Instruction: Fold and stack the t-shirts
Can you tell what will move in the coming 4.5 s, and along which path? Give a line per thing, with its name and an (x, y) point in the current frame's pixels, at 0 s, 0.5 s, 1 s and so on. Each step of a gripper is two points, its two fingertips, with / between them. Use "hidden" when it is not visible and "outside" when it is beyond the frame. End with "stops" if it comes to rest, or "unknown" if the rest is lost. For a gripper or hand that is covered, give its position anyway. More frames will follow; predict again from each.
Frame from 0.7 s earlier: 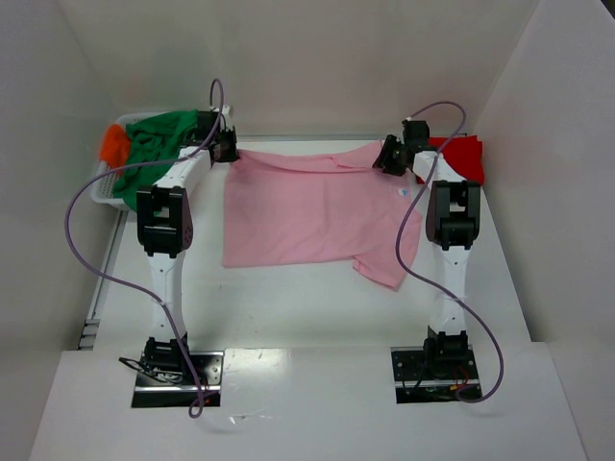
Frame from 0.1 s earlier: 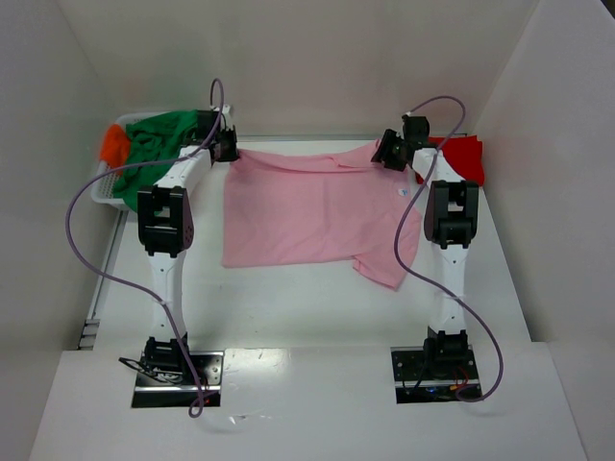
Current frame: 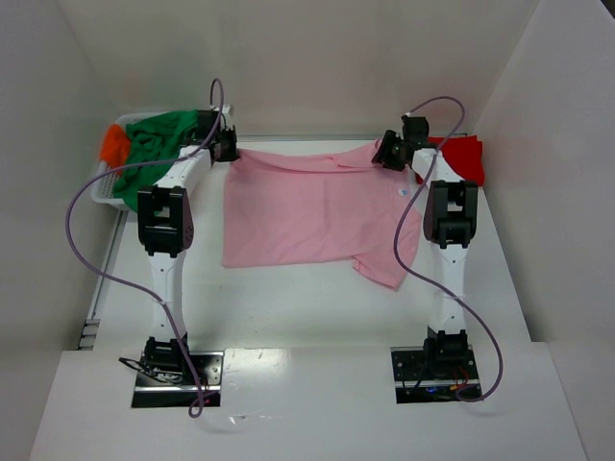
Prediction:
pink t-shirt: (323, 209) (322, 207) (322, 206) (319, 211) (318, 219) stops
robot's left gripper: (238, 155)/(238, 155) (238, 156)/(238, 156) (234, 150)/(234, 150) (226, 152)/(226, 152) (227, 183)/(227, 183) (230, 195)/(230, 195) (229, 196)/(232, 196) (218, 183)/(234, 184) (222, 183)/(232, 182) (221, 187)/(227, 186)
robot's right gripper: (372, 161)/(383, 165) (377, 159)/(377, 159) (384, 133)/(384, 133) (390, 156)/(390, 156) (385, 194)/(385, 194) (383, 201)/(383, 201) (377, 199)/(392, 209) (381, 164)/(398, 173) (380, 174)/(393, 181) (387, 177)/(387, 177)

